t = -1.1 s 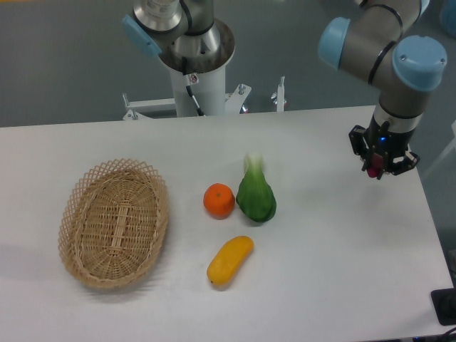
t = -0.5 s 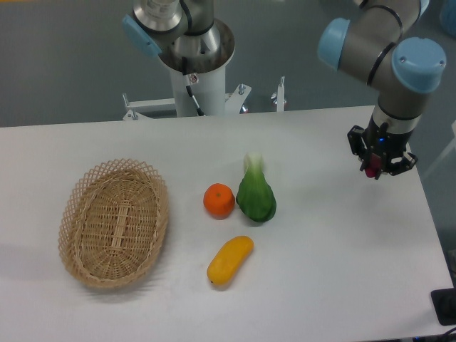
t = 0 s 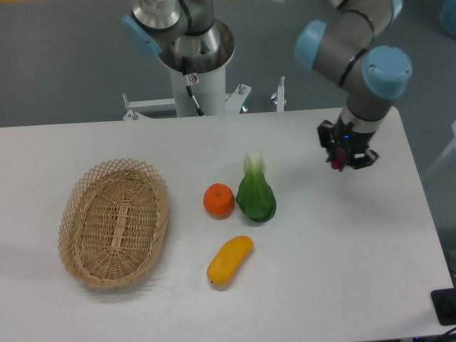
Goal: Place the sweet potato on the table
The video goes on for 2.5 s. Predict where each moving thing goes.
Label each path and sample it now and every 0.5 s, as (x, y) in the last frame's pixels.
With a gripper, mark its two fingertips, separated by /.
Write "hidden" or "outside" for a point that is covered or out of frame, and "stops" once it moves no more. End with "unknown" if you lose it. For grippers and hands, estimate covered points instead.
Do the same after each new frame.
purple sweet potato: (340, 158) (297, 153) (283, 159) (285, 169) (296, 175) (297, 176)
gripper: (337, 164)/(334, 162) (292, 157)/(289, 154) (272, 161)/(261, 150) (298, 169)/(272, 145) (349, 168)/(316, 147) (389, 183)/(352, 163)

